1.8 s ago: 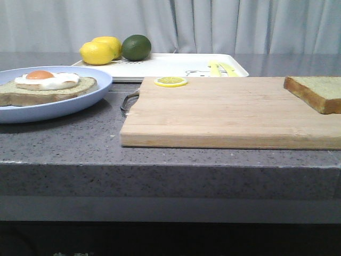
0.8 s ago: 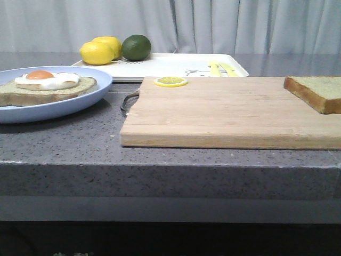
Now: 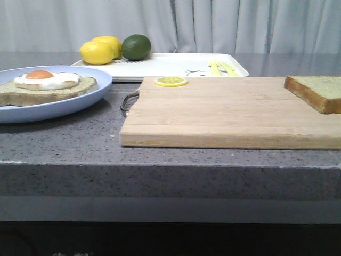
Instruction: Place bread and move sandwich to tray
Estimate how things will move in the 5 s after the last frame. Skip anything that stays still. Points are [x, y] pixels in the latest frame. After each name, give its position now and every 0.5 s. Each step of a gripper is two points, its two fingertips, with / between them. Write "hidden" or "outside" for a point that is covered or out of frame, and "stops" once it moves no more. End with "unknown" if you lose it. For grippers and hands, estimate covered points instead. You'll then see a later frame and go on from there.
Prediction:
plain bread slice: [323, 93] [323, 93] [323, 93] [323, 93] [323, 93] [323, 93] [323, 93] [323, 93] [323, 93] [323, 93] [326, 82]

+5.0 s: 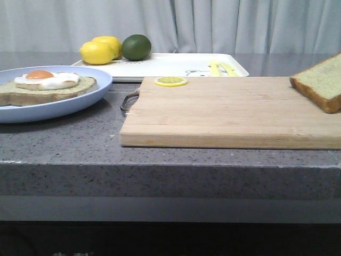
plain bread slice: [327, 83] [276, 10] hidden [17, 9] [25, 34] [30, 50] [33, 54] [38, 61] [43, 67] [45, 70] [45, 70]
robot's right gripper: outside outside outside outside [64, 4]/[67, 12] [79, 36]/[82, 43] [72, 34]/[75, 41] [65, 27]/[80, 55] [104, 23]/[123, 48] outside outside

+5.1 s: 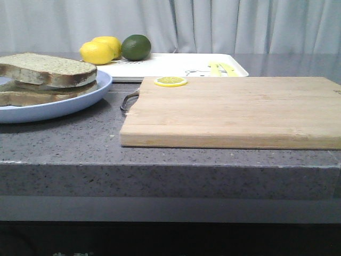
plain bread slice: [45, 70] [45, 70] [45, 70] [45, 70] [45, 70] [45, 70] hidden hidden hidden [139, 36] [140, 42]
light blue plate: [45, 94] [45, 94] [45, 94] [45, 94] [45, 94] [45, 94] [64, 77] [95, 48] [127, 19] [136, 55] [135, 61]
egg-topped bread slice: [45, 92] [45, 92] [45, 92] [45, 92] [45, 92] [45, 92] [65, 74] [97, 45] [130, 16] [140, 54] [140, 58]
fried egg: [47, 81] [47, 81] [47, 81] [47, 81] [47, 81] [47, 81] [67, 64] [101, 35] [135, 7] [141, 47] [141, 52]
robot's left gripper: outside outside outside outside outside outside outside [12, 7]/[13, 5] outside [88, 51]/[89, 50] [85, 51]/[91, 46]

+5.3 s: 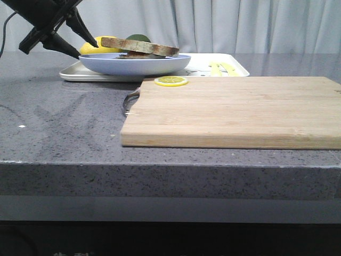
robot's left gripper: [83, 51]/[94, 40] outside outside outside outside outside outside outside outside outside outside

